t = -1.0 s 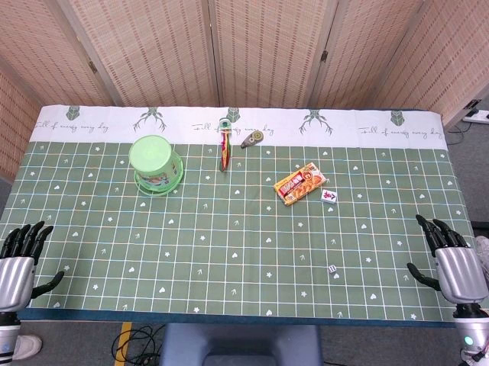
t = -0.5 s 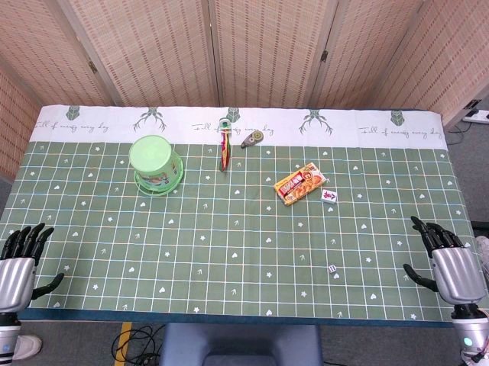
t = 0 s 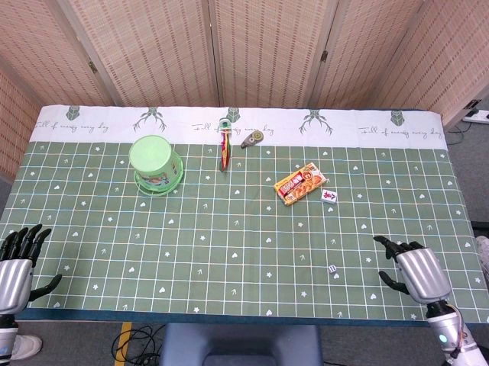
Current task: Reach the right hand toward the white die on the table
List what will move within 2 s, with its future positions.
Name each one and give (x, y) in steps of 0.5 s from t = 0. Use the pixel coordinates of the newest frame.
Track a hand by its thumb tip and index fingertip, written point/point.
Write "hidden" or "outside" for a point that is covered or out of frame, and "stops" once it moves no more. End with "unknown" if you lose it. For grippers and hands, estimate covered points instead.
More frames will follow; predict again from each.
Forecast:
white die: (332, 268) (332, 268) (332, 268) (323, 262) (299, 245)
left robot hand: (60, 276)/(50, 230) (54, 278)/(43, 231) stops
right robot hand: (380, 273)/(374, 238) (345, 279)/(333, 254) (335, 275)/(327, 260) (328, 267)/(322, 251) (311, 250)/(302, 219)

